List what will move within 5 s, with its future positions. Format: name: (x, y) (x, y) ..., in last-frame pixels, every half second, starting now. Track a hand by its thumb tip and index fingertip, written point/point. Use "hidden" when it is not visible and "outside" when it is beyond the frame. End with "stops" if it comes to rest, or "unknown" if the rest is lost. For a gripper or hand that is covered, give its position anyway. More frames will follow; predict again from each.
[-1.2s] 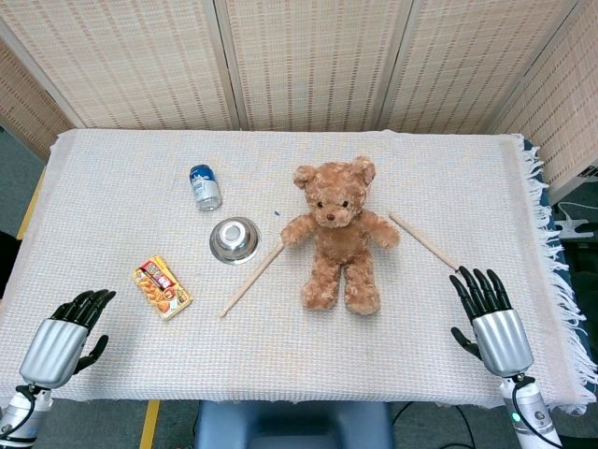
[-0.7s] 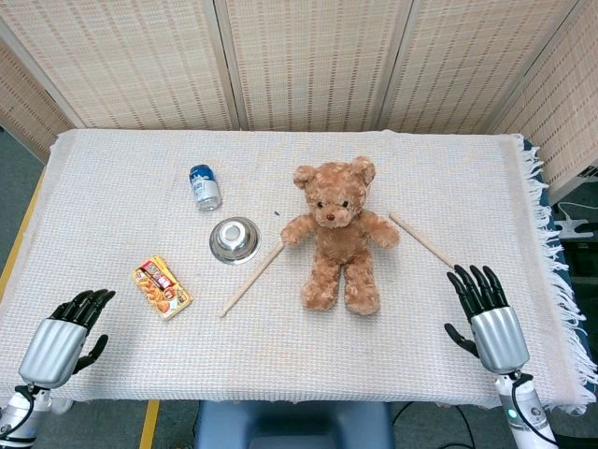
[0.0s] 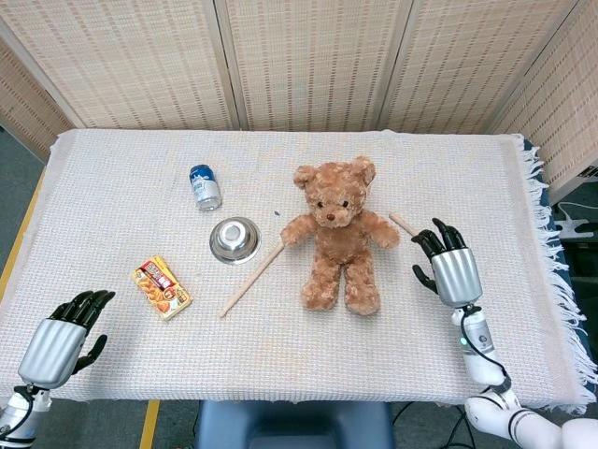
right robot hand: (415, 267)/(412, 239) (400, 256)/(398, 230) (390, 250)/(387, 225) (393, 245)/(390, 223) (399, 238)/(397, 221) (400, 243)/(399, 225) (402, 240)/(400, 222) (401, 242)/(400, 224) (402, 240)/(400, 222) (400, 242)/(399, 225) (402, 247)/(402, 213)

